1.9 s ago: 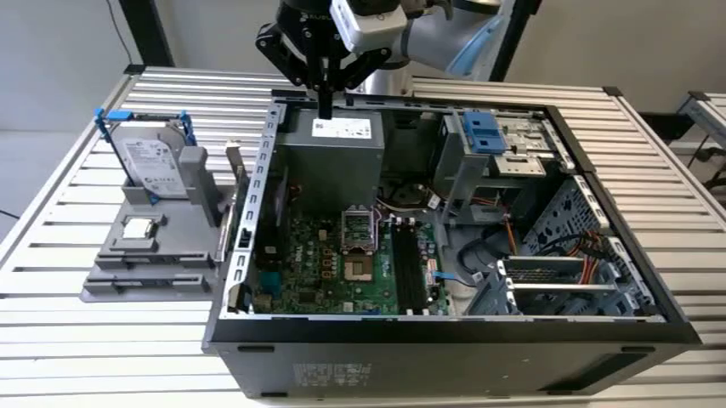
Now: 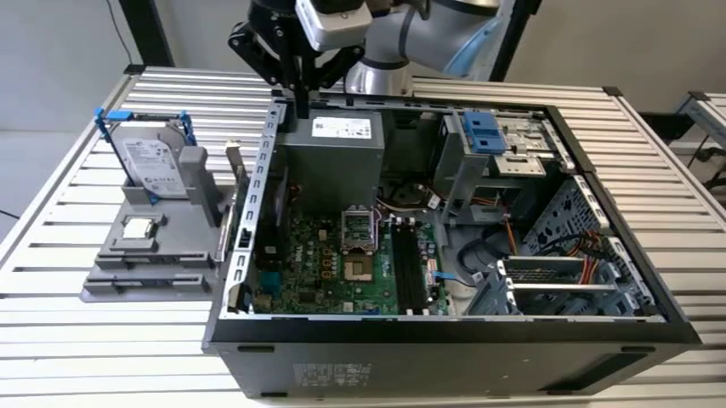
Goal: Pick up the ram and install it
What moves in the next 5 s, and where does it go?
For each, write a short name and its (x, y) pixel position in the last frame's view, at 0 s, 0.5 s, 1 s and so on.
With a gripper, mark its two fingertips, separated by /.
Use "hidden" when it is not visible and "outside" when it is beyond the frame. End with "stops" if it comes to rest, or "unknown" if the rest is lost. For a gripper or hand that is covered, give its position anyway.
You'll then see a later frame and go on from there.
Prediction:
gripper: (304, 114)/(304, 114) (295, 114)/(295, 114) (287, 114)/(287, 114) (280, 114)/(280, 114) (275, 114)/(275, 114) (268, 113)/(268, 113) (260, 113)/(260, 113) (253, 113)/(253, 113) (247, 113)/(247, 113) (240, 113)/(240, 113) (235, 112)/(235, 112)

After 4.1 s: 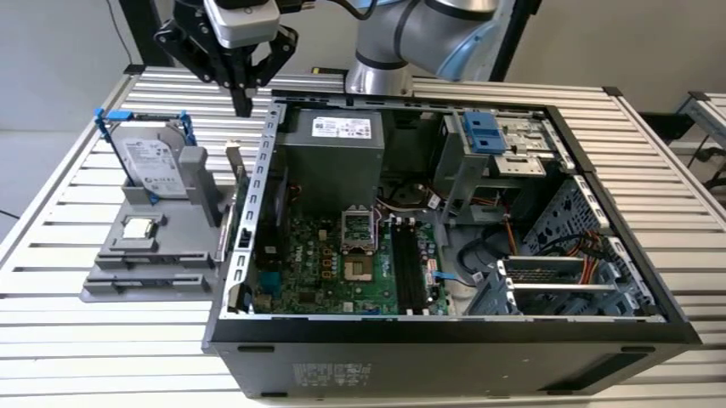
gripper: (245, 113)/(245, 113) (239, 113)/(239, 113) (234, 112)/(234, 112) (228, 112)/(228, 112) (222, 112)/(222, 112) (218, 112)/(218, 112) (213, 112)/(213, 112) (210, 112)/(210, 112) (206, 112)/(206, 112) (203, 111)/(203, 111) (199, 111)/(199, 111)

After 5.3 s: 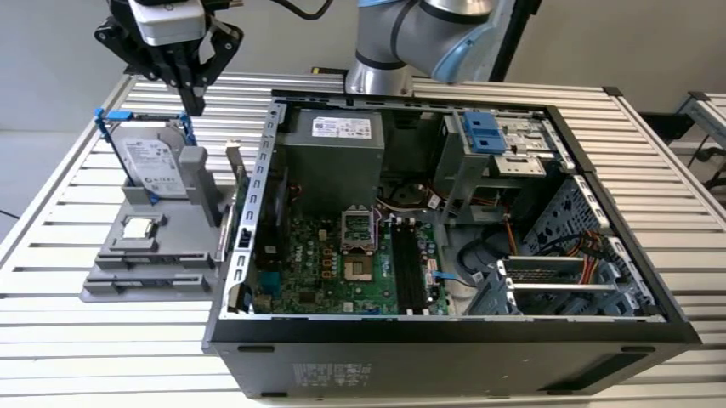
gripper: (197, 111)/(197, 111) (193, 111)/(193, 111) (187, 111)/(187, 111) (176, 111)/(176, 111) (164, 110)/(164, 110) (153, 110)/(153, 110) (147, 110)/(147, 110) (140, 110)/(140, 110) (130, 110)/(130, 110) (123, 110)/(123, 110) (123, 110)/(123, 110)

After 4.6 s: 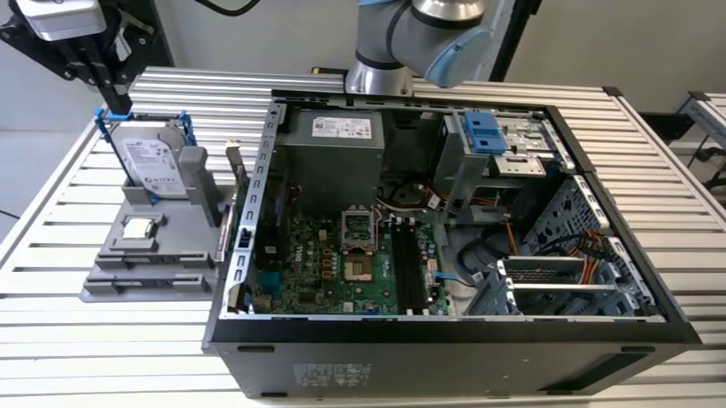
gripper: (123, 110)/(123, 110) (122, 110)/(122, 110) (121, 113)/(121, 113) (119, 117)/(119, 117) (117, 119)/(117, 119) (117, 120)/(117, 120) (116, 121)/(116, 121) stops

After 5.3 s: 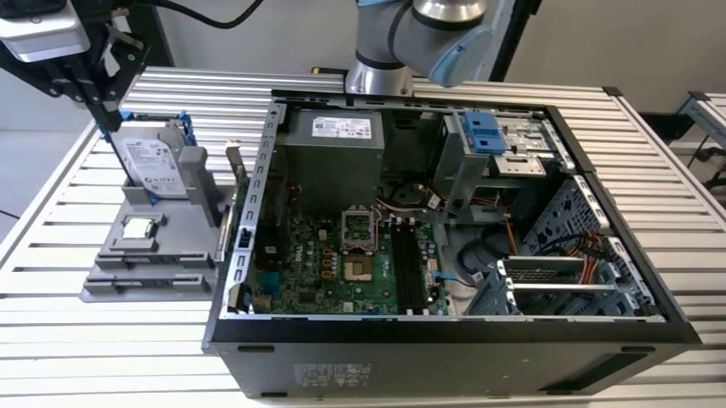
gripper: (113, 127)/(113, 127) (110, 132)/(110, 132) (109, 135)/(109, 135) (107, 139)/(107, 139) (104, 143)/(104, 143) (102, 148)/(102, 148) (100, 153)/(100, 153) (97, 159)/(97, 159) stops

